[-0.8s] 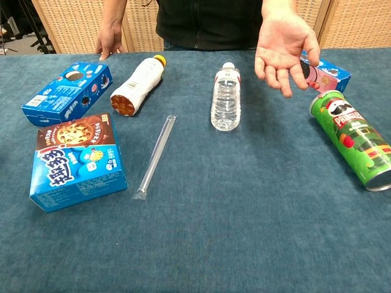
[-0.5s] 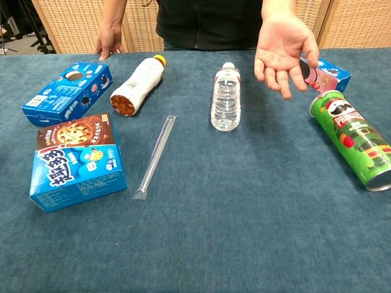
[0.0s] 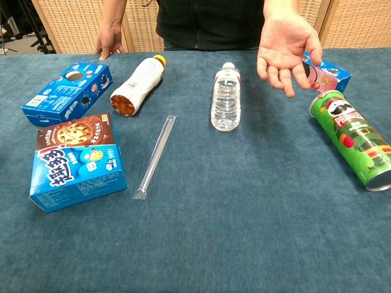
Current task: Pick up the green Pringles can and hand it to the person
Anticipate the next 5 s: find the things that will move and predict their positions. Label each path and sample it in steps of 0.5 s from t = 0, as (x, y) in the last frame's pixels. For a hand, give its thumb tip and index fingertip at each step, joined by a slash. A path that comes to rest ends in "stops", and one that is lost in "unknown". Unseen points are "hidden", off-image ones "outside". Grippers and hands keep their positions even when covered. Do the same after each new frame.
green Pringles can: (354, 139) (354, 139) (354, 139) (351, 139) (349, 143) hidden hidden hidden (361, 8) (321, 19) (295, 27)
black and white robot hand: outside (390, 113)/(371, 93) (387, 127)/(336, 131) (383, 143)/(328, 147) (379, 151)/(329, 153) outside outside outside outside (345, 16)/(288, 21) (323, 26)/(262, 36)
human hand on the right: (318, 64)/(307, 87) (316, 63)/(305, 87) (315, 63)/(304, 87) (314, 64)/(303, 87) (316, 63)/(305, 86) (320, 63)/(311, 87) (324, 64)/(316, 88) (325, 64)/(316, 88) (323, 63)/(316, 87) (320, 59)/(314, 85) (318, 50)/(308, 83)

